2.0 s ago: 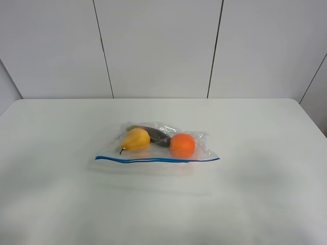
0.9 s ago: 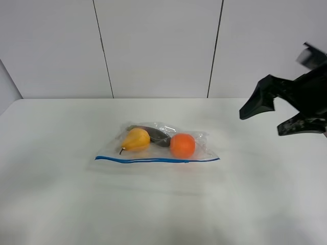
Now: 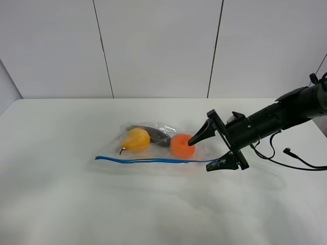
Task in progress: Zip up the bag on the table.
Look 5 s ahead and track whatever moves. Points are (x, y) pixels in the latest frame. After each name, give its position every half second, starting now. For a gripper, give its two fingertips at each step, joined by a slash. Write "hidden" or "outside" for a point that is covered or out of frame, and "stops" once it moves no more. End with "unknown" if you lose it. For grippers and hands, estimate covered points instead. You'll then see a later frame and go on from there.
clear zip bag of fruit with blue zipper: (157, 144) (156, 143) (155, 142) (156, 142) (154, 141) (148, 138) stops
left gripper: outside outside outside outside outside outside outside outside (9, 104)/(0, 82) (56, 121)/(36, 89) (118, 140)/(115, 97)
right gripper: (189, 144)/(207, 169) (193, 151)/(202, 164) (197, 153)/(202, 160) (200, 153)/(203, 158) (197, 149)/(199, 152) (187, 134)/(190, 137) (186, 132)/(189, 135) stops

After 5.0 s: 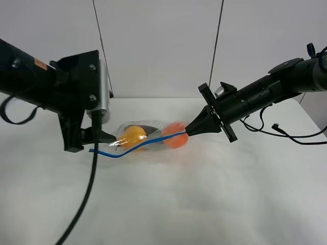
clear zip bag of fruit with blue zipper: (147, 137) (147, 137) (147, 137) (147, 137) (147, 137) (147, 137) (147, 137) (147, 136) (146, 133) (146, 130) (146, 129)
left gripper: (115, 139)/(112, 95) (149, 152)/(138, 110) (169, 156)/(155, 123) (173, 151)/(161, 128) (172, 144)/(165, 132) (170, 138)/(169, 136) (169, 137)/(168, 135) (169, 136)/(168, 134) (145, 128)/(144, 126) (118, 123)/(117, 122) (103, 121)/(102, 120)
right gripper: (185, 131)/(188, 134) (185, 130)/(188, 134) (185, 130)/(188, 134) (185, 130)/(188, 134) (185, 130)/(188, 134) (185, 130)/(188, 134) (185, 129)/(187, 133) (184, 129)/(187, 133) (182, 125)/(185, 130) stops

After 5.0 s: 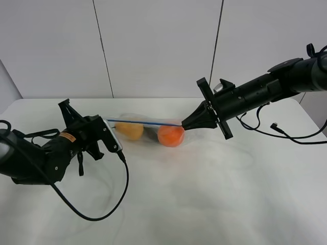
left gripper: (103, 121)/(102, 119) (97, 125)/(96, 124) (90, 129)/(89, 128) (70, 134)/(65, 125) (78, 136)/(77, 125) (70, 132)/(41, 132) (62, 138)/(27, 140) (32, 175)/(0, 176) (8, 213)/(0, 214) outside outside
right gripper: (182, 125)/(184, 129) (183, 126)/(185, 130) (184, 128)/(186, 132) (184, 128)/(186, 132) (184, 128)/(186, 132) (184, 128)/(186, 132) (184, 128)/(186, 132) (184, 128)/(186, 132) (184, 128)/(186, 132) (184, 128)/(186, 132) (186, 130)/(194, 136)

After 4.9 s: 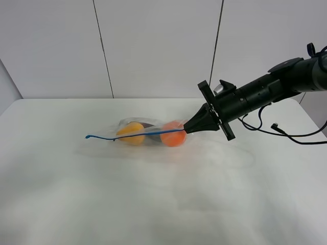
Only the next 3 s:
clear zip bag of fruit with blue zipper: (146, 133) (152, 142) stops
right gripper: (184, 128)/(186, 132) (193, 135)/(218, 148) (241, 133)/(274, 136) (262, 135)/(300, 135) (277, 148)/(317, 150) (303, 178)/(326, 182) (319, 201)/(326, 207)

